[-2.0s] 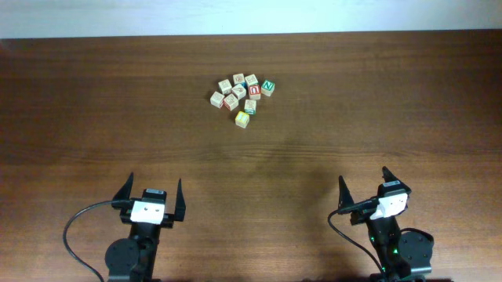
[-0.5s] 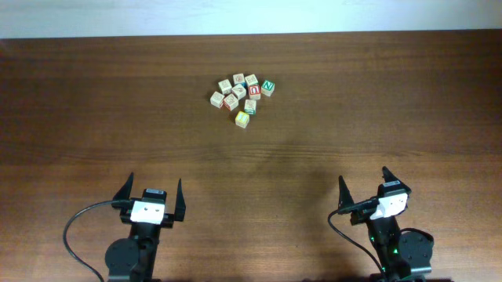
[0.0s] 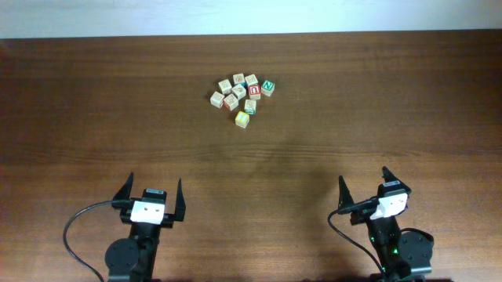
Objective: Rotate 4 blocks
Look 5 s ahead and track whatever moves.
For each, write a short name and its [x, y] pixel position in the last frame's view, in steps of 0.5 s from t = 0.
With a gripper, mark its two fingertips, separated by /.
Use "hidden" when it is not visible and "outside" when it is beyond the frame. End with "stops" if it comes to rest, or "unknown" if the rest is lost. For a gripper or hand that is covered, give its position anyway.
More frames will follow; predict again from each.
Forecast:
yellow letter block: [242, 119] [242, 119] [242, 119] [242, 119] [242, 119] [242, 119] [242, 119] [242, 119] [242, 119] [244, 122] [252, 139]
picture block with green side: [250, 107] [250, 107] [250, 107] [250, 107] [250, 107] [250, 107] [250, 107] hidden [277, 149] [278, 156] [278, 156]
robot's left gripper: [134, 174]/[178, 180] [134, 174]/[178, 180] [134, 174]/[178, 180] [134, 174]/[178, 180] [133, 172]/[177, 178] [120, 132]/[168, 141] [141, 89]/[182, 99] [145, 92]/[184, 102] stops
robot's right gripper: [341, 176]/[381, 167] [341, 176]/[381, 167] [341, 176]/[381, 167] [341, 176]/[381, 167] [342, 176]/[382, 167] [352, 163]/[398, 148] [306, 75]/[338, 66] [238, 108]/[260, 105] [264, 130]/[271, 129] [237, 97]/[255, 100] [246, 124]/[252, 125]

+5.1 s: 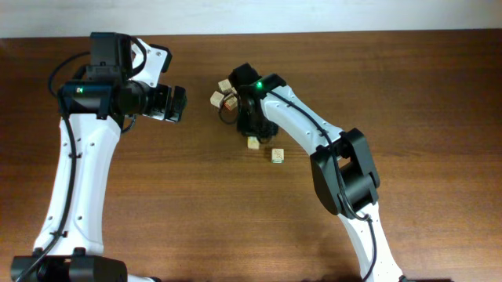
red U letter block: hidden hidden [254, 92] [254, 92] [254, 92] [254, 92] hidden [242, 155] [242, 155] [242, 155] [236, 155]
yellow letter block: [253, 142] [256, 154] [256, 154] [256, 154] [256, 154] [256, 154] [256, 155] [257, 155] [257, 155] [257, 155] hidden
green N, red V block: hidden hidden [274, 97] [302, 142] [307, 154] [307, 154] [307, 154] [307, 154] [307, 154] [293, 155] hidden
robot's left gripper: [145, 92]/[185, 102] [145, 92]/[185, 102] [145, 92]/[185, 102] [145, 92]/[185, 102] [145, 92]/[185, 102] [145, 92]/[185, 102] [145, 92]/[185, 102] [145, 92]/[185, 102] [167, 112]/[195, 112] [195, 127]/[199, 127] [199, 135]/[205, 135]
robot's right gripper: [250, 136]/[256, 136] [253, 78]/[274, 79] [264, 84]/[272, 87] [297, 138]/[306, 138] [261, 88]/[282, 86] [247, 88]/[260, 85] [225, 141]/[232, 140] [228, 129]/[242, 128] [328, 128]/[338, 128] [309, 158]/[311, 158] [281, 160]/[283, 160]

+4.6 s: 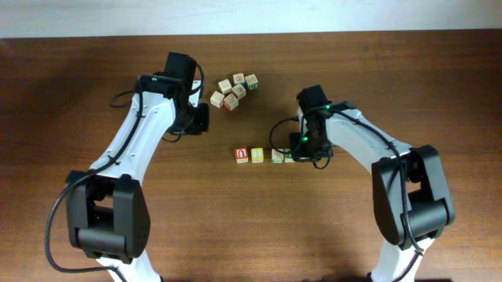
red U letter block: [242, 155] [235, 155] [229, 154] [228, 154] [229, 155] stops
yellow letter block: [257, 155] hidden hidden hidden hidden hidden [244, 156] stops
picture block with green side: [278, 156] hidden hidden hidden hidden hidden [255, 156] stops
green N, red V block: [290, 155] hidden hidden hidden hidden hidden [266, 157] stops
robot's left gripper: [194, 129]/[200, 129] [199, 140]/[205, 140] [163, 115]/[174, 112] [168, 115]/[179, 113] [193, 134]/[193, 134] [215, 150]/[215, 150] [225, 156]/[225, 156] [226, 159]/[226, 159] [220, 153]/[220, 153] [227, 155]/[227, 155] [227, 156]/[227, 156]
robot's right gripper: [299, 158]/[302, 158] [274, 158]/[276, 158] [246, 168]/[250, 168] [248, 165]/[251, 165] [286, 138]/[286, 138] [279, 157]/[279, 157] [276, 157]/[276, 157] stops

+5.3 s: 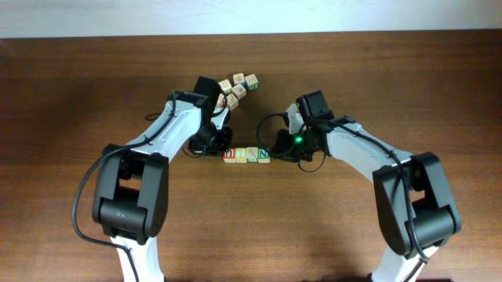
red U letter block: [229, 155] [239, 157] stops
yellow letter block: [241, 155] [251, 157] [252, 157] [252, 157] [252, 157] [252, 157] hidden [252, 158] stops
picture block with green side: [252, 154] hidden [269, 156] [288, 155] [287, 156] [278, 159] hidden hidden [275, 161] stops
green N, red V block: [264, 155] hidden [273, 153] [292, 151] [289, 152] [270, 166] hidden hidden [264, 160] stops
robot's left gripper: [224, 155]/[224, 155] [233, 157]/[233, 157] [234, 157]/[234, 157] [234, 157]/[234, 157] [234, 157]/[234, 157] [234, 157]/[234, 157] [234, 154]/[234, 154] [234, 154]/[234, 154] [234, 154]/[234, 154] [234, 154]/[234, 154] [233, 159]/[233, 159]
robot's right gripper: [270, 154]/[270, 154] [249, 156]/[249, 156] [267, 149]/[267, 150] [289, 148]/[291, 148] [300, 143]/[301, 143] [267, 148]/[268, 148] [264, 183]/[265, 183] [263, 172]/[263, 172] [275, 159]/[275, 159] [283, 159]/[283, 159] [281, 154]/[281, 154]

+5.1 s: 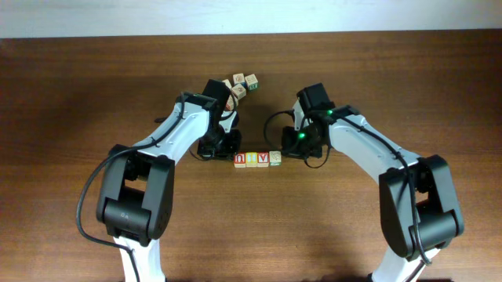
yellow letter block: [251, 160] [251, 160] [251, 160] [252, 160] [253, 159] [250, 159] [245, 157] [238, 155] [241, 160] stops
picture block with green side: [275, 158] [275, 158] [275, 158] [276, 158] [276, 158] [273, 157] [265, 155] [252, 148] [243, 151] stops
green N, red V block: [263, 159] [263, 159] [263, 159] [264, 159] [265, 159] [262, 159] [254, 156] [245, 152] [242, 156] stops
robot's left gripper: [233, 159]/[233, 159] [227, 156]/[227, 156] [230, 162]/[230, 162] [233, 161]/[233, 161] [236, 160]/[236, 160] [235, 160]/[235, 160] [230, 160]/[230, 160] [226, 160]/[226, 160] [225, 158]/[225, 158] [214, 136]/[214, 136] [176, 99]/[197, 101]
robot's right gripper: [283, 152]/[283, 152] [288, 152]/[288, 152] [285, 154]/[286, 154] [282, 157]/[282, 157] [283, 156]/[283, 156] [281, 153]/[281, 153] [271, 153]/[272, 153] [254, 146]/[254, 146] [242, 149]/[243, 149] [244, 146]/[246, 146] [272, 115]/[286, 112]

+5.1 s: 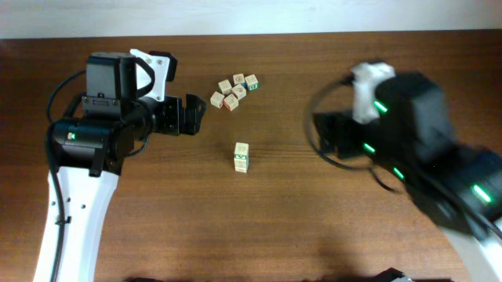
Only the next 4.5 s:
robot's left gripper: [160, 100]/[203, 104] [160, 100]/[203, 105] [160, 100]/[203, 105] [160, 100]/[203, 105] [118, 156]/[167, 162] [125, 175]/[169, 180] stops
robot's right gripper: [312, 116]/[352, 108] [394, 137]/[452, 139] [359, 170]/[400, 170] stops

